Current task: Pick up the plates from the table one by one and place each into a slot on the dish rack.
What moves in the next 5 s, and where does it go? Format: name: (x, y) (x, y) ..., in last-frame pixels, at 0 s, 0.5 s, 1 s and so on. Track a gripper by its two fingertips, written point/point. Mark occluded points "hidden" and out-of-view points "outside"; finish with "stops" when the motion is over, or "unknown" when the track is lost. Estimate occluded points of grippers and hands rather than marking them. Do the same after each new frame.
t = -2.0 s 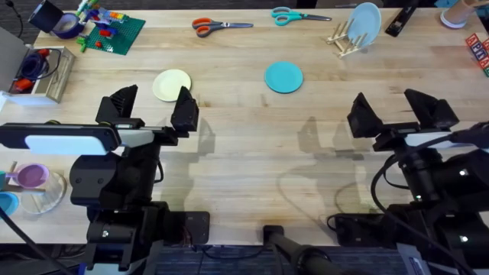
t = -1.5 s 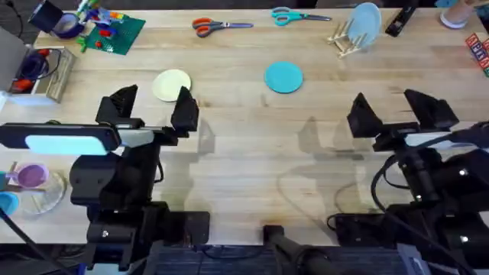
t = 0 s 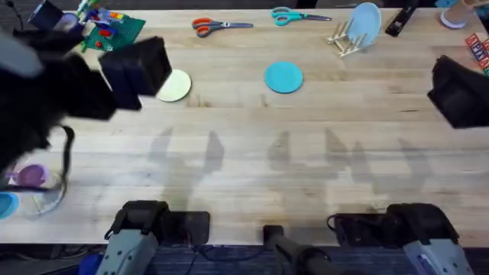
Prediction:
robot's left gripper: (81, 33)/(149, 36) (109, 13)/(168, 11) (123, 9)/(177, 3) (150, 6)/(150, 6) (198, 7)/(198, 7) (237, 19)/(237, 19) (263, 31)/(263, 31) (267, 40)/(267, 40) (271, 45)/(271, 45) (281, 50)/(281, 50) (281, 47)/(281, 47)
robot's right gripper: (447, 59)/outside (428, 51)/outside (411, 46)/(470, 44) stops

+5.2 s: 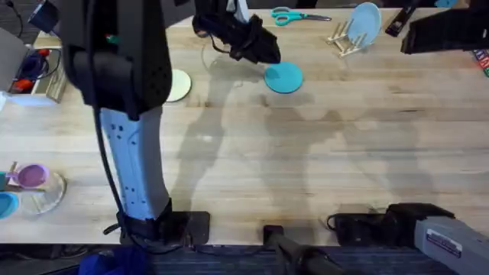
teal plate: (283, 77) (285, 74) (286, 73) (286, 73) (286, 73) (286, 73) (286, 73) (286, 73) (285, 71) (286, 69) (299, 57)
robot's left gripper: (279, 57)/(279, 57) (276, 74)/(276, 74) (276, 74)/(276, 74) (276, 74)/(276, 74) (276, 74)/(276, 74) (276, 74)/(276, 74) (276, 74)/(276, 74) (276, 74)/(276, 74) (276, 73)/(276, 73) (273, 66)/(273, 66) (265, 31)/(265, 31)
robot's right gripper: (409, 46)/(468, 45) (409, 46)/(468, 45) (405, 45)/(462, 46) (345, 44)/(381, 51) (315, 57)/(342, 68) (288, 57)/(313, 70) (284, 60)/(308, 74) (287, 64)/(302, 73) (293, 65)/(293, 65) (293, 66)/(293, 66) (301, 51)/(301, 51)

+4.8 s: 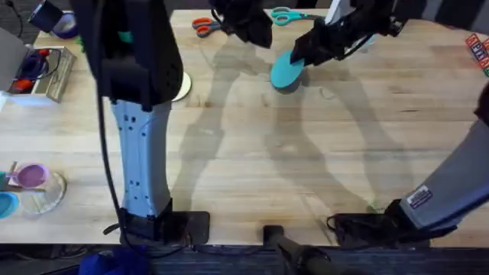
teal plate: (287, 68) (316, 40) (352, 21) (368, 20) (397, 13) (412, 6) (413, 2) (410, 0) (401, 0) (393, 0) (392, 0)
robot's left gripper: (269, 44)/(269, 44) (252, 28)/(252, 28) (233, 7)/(233, 7) outside (195, 35)/(195, 35) (174, 43)/(222, 63) (173, 45)/(221, 65) (173, 45)/(221, 65) (173, 45)/(221, 65) (171, 62)/(218, 81) (163, 98)/(209, 118)
robot's right gripper: (294, 62)/(294, 62) (321, 31)/(321, 31) (361, 5)/(361, 5) (375, 5)/(375, 5) (397, 2)/(397, 2) outside outside outside outside outside outside

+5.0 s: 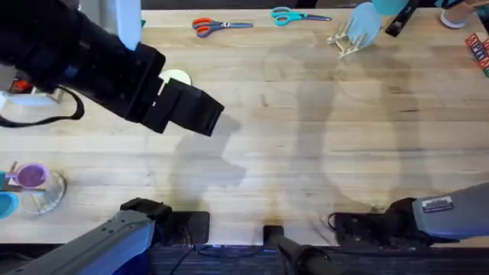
teal plate: (392, 0) (386, 0) (381, 0) (376, 4) (373, 4) (371, 5) (367, 11) (364, 15) (363, 19) (361, 22) (360, 25)
robot's right gripper: outside outside outside outside outside outside (373, 2)/(373, 2) (371, 5)/(371, 5) (368, 11)/(368, 11) stops

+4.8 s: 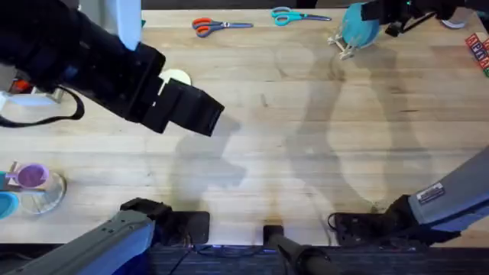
robot's left gripper: (163, 98)/(209, 118) (163, 98)/(209, 118) (163, 98)/(209, 118) (163, 98)/(209, 118) (163, 98)/(209, 118) (168, 90)/(214, 109) (190, 89)/(221, 101) (213, 95)/(213, 95) (210, 76)/(211, 76) (157, 59)/(157, 59) (149, 65)/(149, 65)
robot's right gripper: (366, 11)/(370, 10) (366, 11)/(371, 9) outside outside stops

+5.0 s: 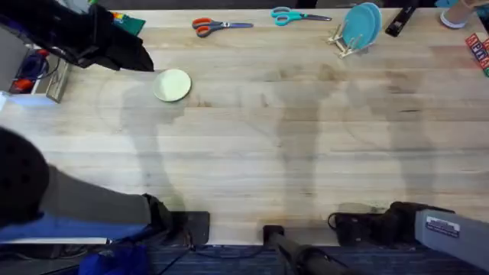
cream plate: (172, 86) (172, 86) (172, 86) (172, 86) (172, 86) (173, 80) (174, 78) stops
robot's left gripper: (149, 65)/(149, 65) (152, 75)/(152, 75) (146, 79)/(146, 79) (145, 68)/(145, 68) (155, 77)/(155, 77) (159, 84)/(159, 84) (165, 81)/(165, 81) stops
robot's right gripper: outside outside outside outside outside outside outside outside (238, 15)/(263, 27) (207, 40)/(234, 50) (193, 48)/(221, 57)

